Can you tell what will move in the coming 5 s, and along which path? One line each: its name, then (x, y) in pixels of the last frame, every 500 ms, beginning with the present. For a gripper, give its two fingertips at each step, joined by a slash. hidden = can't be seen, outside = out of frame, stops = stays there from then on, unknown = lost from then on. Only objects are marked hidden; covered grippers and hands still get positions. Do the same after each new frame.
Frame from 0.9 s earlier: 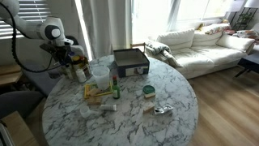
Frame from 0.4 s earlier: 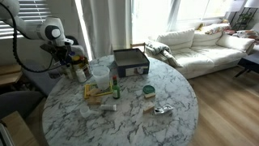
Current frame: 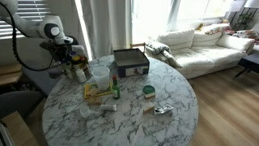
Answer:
green-labelled jar with blue lid: (67, 69) (64, 61) (60, 52) (60, 50) (61, 49) (74, 54) (87, 60) (97, 65) (100, 68) (101, 71) (101, 76)
gripper: (69, 65)/(62, 62) (67, 60)/(60, 57) (63, 51)/(54, 49) (62, 47)/(54, 45) (62, 48)/(54, 45) (74, 52)/(68, 49) (89, 61)/(84, 56) (98, 67)/(93, 62) (101, 70)/(96, 65) stops

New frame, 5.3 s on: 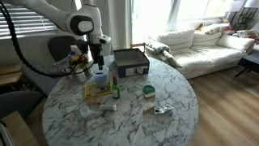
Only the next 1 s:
gripper: (101, 70)/(96, 64) (100, 65)/(95, 60) (93, 54)/(89, 49)

